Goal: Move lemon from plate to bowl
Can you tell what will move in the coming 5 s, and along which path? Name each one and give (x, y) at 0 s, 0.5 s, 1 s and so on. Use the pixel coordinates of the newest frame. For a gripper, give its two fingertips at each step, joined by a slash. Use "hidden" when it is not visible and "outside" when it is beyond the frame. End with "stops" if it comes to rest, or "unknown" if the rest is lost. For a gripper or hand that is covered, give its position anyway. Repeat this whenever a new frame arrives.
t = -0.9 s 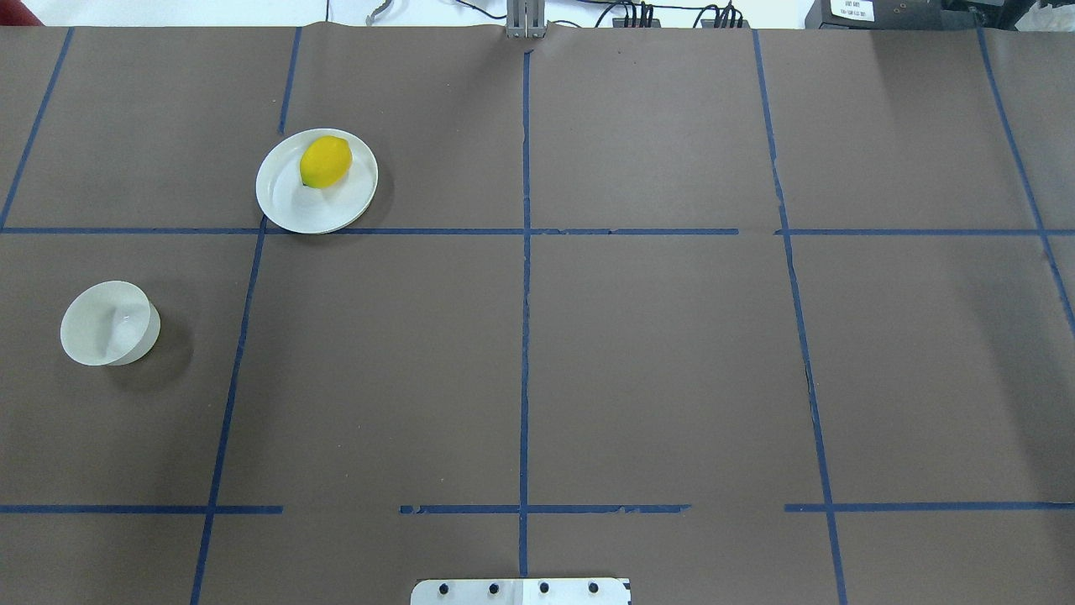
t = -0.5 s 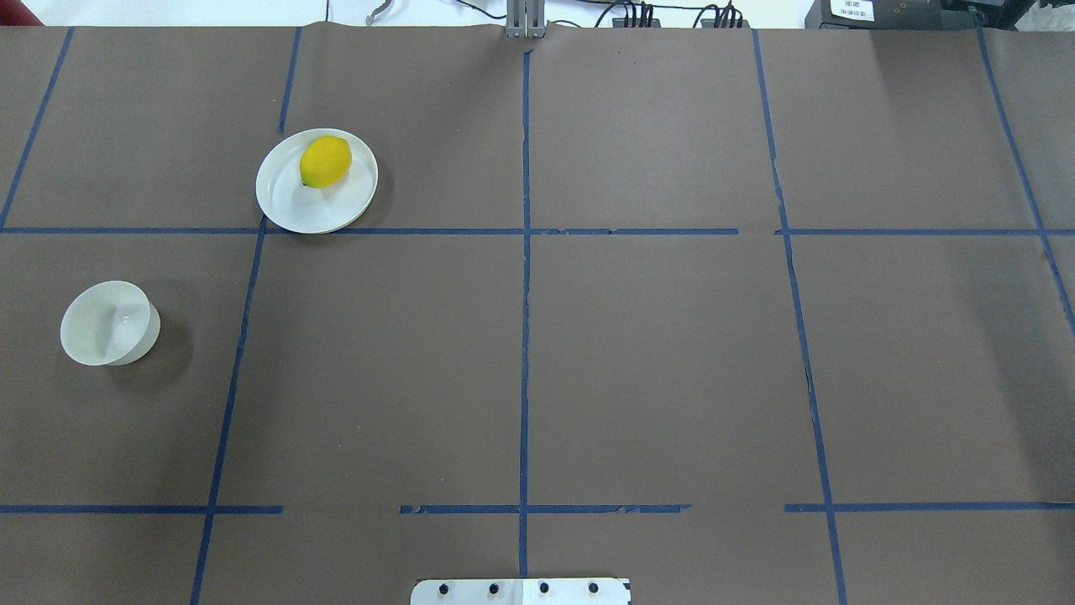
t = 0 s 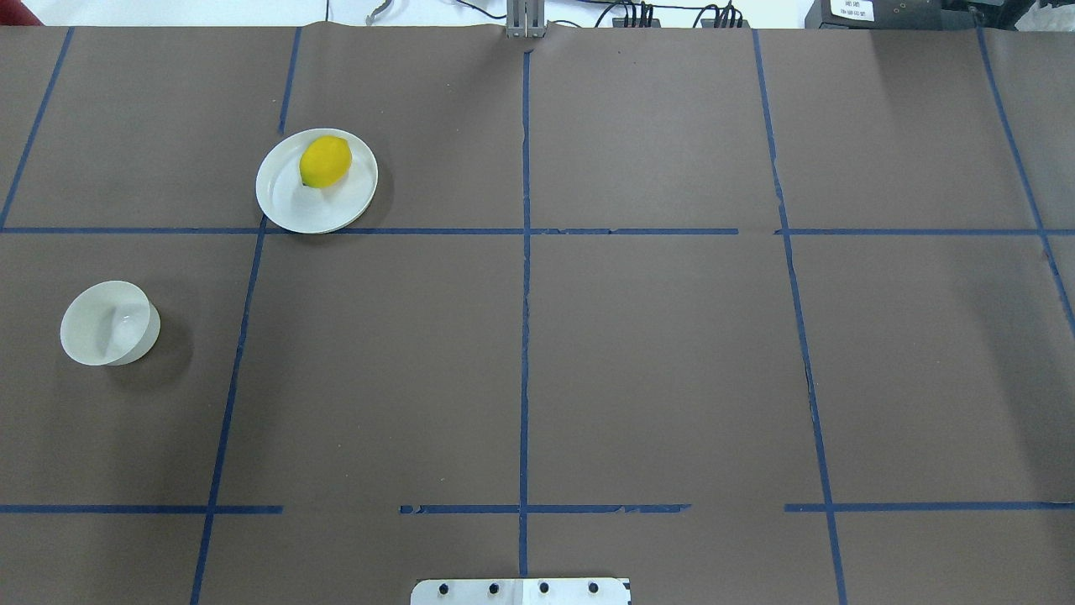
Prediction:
yellow lemon: (326, 161) (326, 161) (326, 161) (326, 161) (326, 161) (324, 159) (308, 145) (292, 130) (153, 190) (59, 262) (53, 286)
black robot gripper: outside outside (178, 172)/(125, 156) (327, 135)/(283, 116) (348, 154)/(305, 132) (349, 171)/(307, 148) (333, 155)/(290, 133) (317, 139)/(274, 119) (180, 199)/(130, 180) (89, 271)/(33, 253) (82, 293)/(25, 276)

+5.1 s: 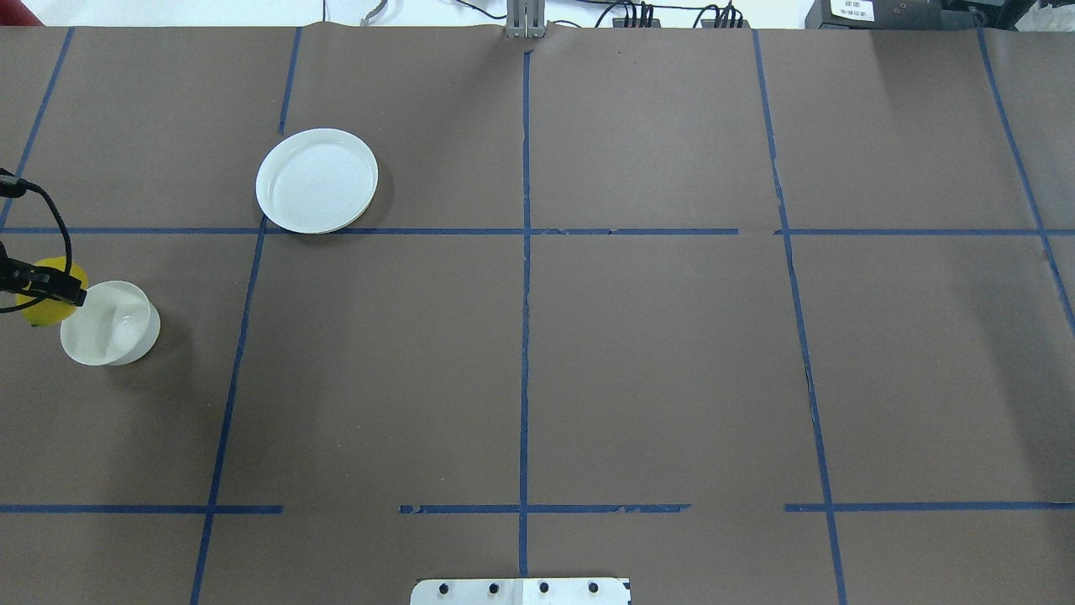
yellow lemon: (52, 292) (84, 316) (98, 337) (104, 331) stops
black robot gripper: (81, 299)/(24, 282) (110, 317)/(56, 303) (120, 319)/(63, 305) (83, 302)/(23, 286) outside outside outside outside outside outside outside

